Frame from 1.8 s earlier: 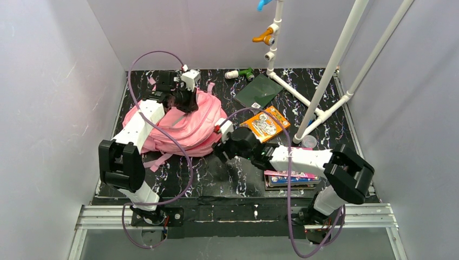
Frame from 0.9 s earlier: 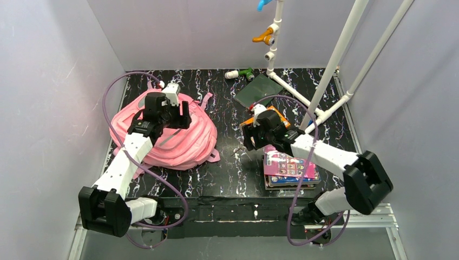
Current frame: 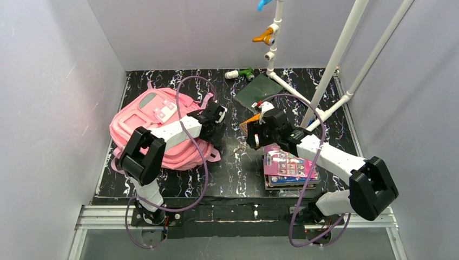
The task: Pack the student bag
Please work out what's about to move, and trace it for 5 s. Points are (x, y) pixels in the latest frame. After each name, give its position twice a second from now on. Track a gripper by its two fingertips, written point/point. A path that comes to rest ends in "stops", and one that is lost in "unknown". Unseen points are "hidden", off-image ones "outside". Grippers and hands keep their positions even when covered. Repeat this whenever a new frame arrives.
orange book: (265, 124) (264, 128) (264, 128) (264, 128) (263, 128) (260, 131) (253, 139) (245, 146) (244, 149) (244, 147) (241, 140)
robot's left gripper: (204, 136)/(216, 143) (209, 142)/(213, 147) (202, 132)/(216, 147) (211, 129)/(229, 135) (209, 135)/(225, 143) (202, 140)/(220, 145) (214, 142)/(231, 145) (229, 151)/(240, 153) (234, 154)/(236, 154) (236, 149)/(238, 148) (234, 145)/(234, 145)
robot's right gripper: (247, 141)/(263, 136) (254, 135)/(270, 130) (254, 134)/(270, 130) (261, 115)/(280, 113) (260, 110)/(279, 108) (242, 116)/(260, 115) (234, 126)/(252, 122) (248, 147)/(263, 143) (246, 142)/(257, 140) (247, 141)/(257, 139) (242, 145)/(257, 139)

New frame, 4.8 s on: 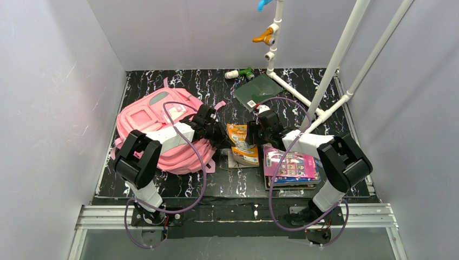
orange book: (242, 146) (240, 129) (233, 113) (227, 104) (230, 108) (232, 115) (228, 118) (221, 115) (209, 104) (203, 99) (205, 103)
robot's left gripper: (235, 146)/(235, 146) (232, 133)/(232, 133) (225, 112)/(226, 112) (217, 111)/(217, 111) (217, 117)/(218, 117) (213, 125)/(219, 124) (197, 123)/(212, 123) (216, 121)/(220, 123) (209, 119)/(211, 119) (198, 107)/(199, 106) (197, 102)/(198, 101)
robot's right gripper: (245, 141)/(256, 139) (239, 143)/(255, 132) (234, 129)/(251, 127) (227, 129)/(239, 130) (229, 119)/(240, 120) (231, 122)/(232, 123) (229, 128)/(230, 128) (225, 121)/(224, 122) (222, 122)/(222, 121) (215, 128)/(214, 135) (213, 109)/(210, 115)

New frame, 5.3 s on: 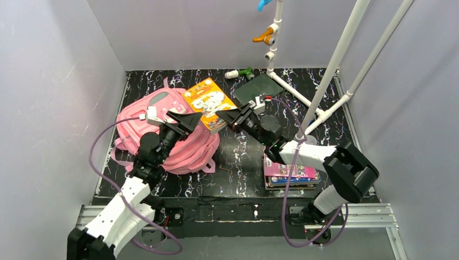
pink backpack: (168, 131) (168, 131) (168, 131) (168, 131) (172, 129) (176, 128) (179, 127) (181, 129) stops
orange book: (210, 105) (240, 115) (243, 117) (241, 119) (231, 126) (220, 133) (212, 138) hidden hidden hidden (191, 134)
robot's left gripper: (193, 119)/(200, 113) (189, 139)/(205, 141) (194, 152)/(203, 158) (191, 158)/(194, 160) (189, 152)/(189, 152) (191, 118)/(191, 118) (190, 112)/(190, 112) (192, 114)/(192, 114) (195, 117)/(195, 117) stops
robot's right gripper: (217, 111)/(218, 114) (246, 124)/(250, 124) (249, 126)/(253, 126) (247, 128)/(252, 127) (247, 129)/(251, 128) (230, 138)/(233, 140) (205, 131)/(206, 134) (187, 122)/(188, 125) (180, 120)/(182, 122) (185, 123)/(192, 130) (187, 127)/(191, 130)

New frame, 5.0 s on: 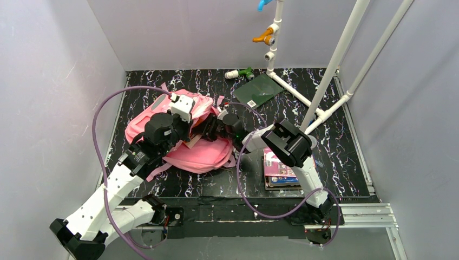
robot's left gripper: (192, 118)/(192, 118) (195, 120)/(195, 120) (193, 122)/(193, 122) (191, 123)/(191, 123) (190, 124)/(190, 124) (190, 125)/(190, 125) (189, 126)/(189, 126) (191, 127)/(191, 127) (192, 131)/(192, 131) (193, 134)/(206, 140) (197, 128)/(215, 134)
robot's right gripper: (190, 130)/(195, 134) (188, 127)/(194, 131) (193, 124)/(195, 126) (192, 115)/(194, 118) (193, 111)/(196, 113) (195, 113)/(204, 118) (201, 121)/(209, 123) (198, 117)/(203, 118) (236, 114)/(253, 108) (248, 93)/(264, 91) (243, 103)/(258, 101)

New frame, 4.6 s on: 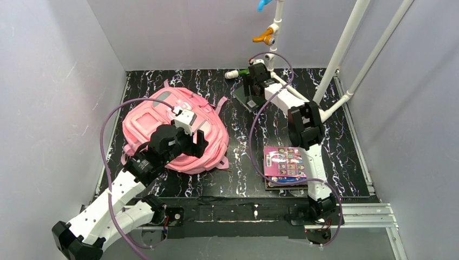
robot's left gripper: (194, 134)/(207, 141) (197, 127)/(216, 133) (201, 119)/(219, 120) (200, 123)/(217, 126) (200, 129)/(218, 133) (201, 130)/(218, 134) (202, 126)/(220, 129) (218, 112)/(234, 110) (234, 107)/(248, 106) (241, 104)/(252, 103) (240, 108)/(251, 107)
robot's right gripper: (248, 91)/(264, 89) (243, 107)/(257, 104) (243, 124)/(259, 119) (234, 86)/(252, 84) (236, 86)/(252, 84) (234, 89)/(251, 86) (238, 117)/(255, 112) (254, 99)/(273, 100) (260, 100)/(276, 103) (259, 99)/(274, 103) (262, 102)/(279, 107)

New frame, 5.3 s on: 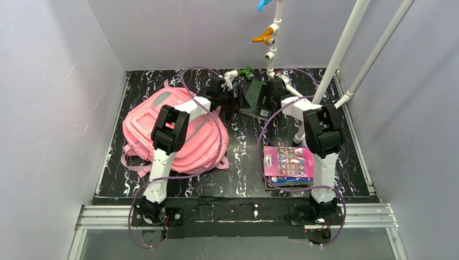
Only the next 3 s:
dark green notebook: (259, 100) (256, 100) (251, 100) (247, 101) (240, 110) (232, 122) (225, 133)
robot's left gripper: (239, 109)/(250, 107) (242, 106)/(248, 104) (233, 95)/(245, 94) (232, 96)/(243, 95) (231, 102)/(241, 99) (234, 109)/(245, 106) (222, 127)/(235, 125)
robot's right gripper: (261, 103)/(277, 107) (259, 103)/(267, 106) (249, 112)/(260, 114) (249, 108)/(264, 111) (251, 108)/(260, 109) (247, 114)/(255, 114) (230, 132)/(238, 131)

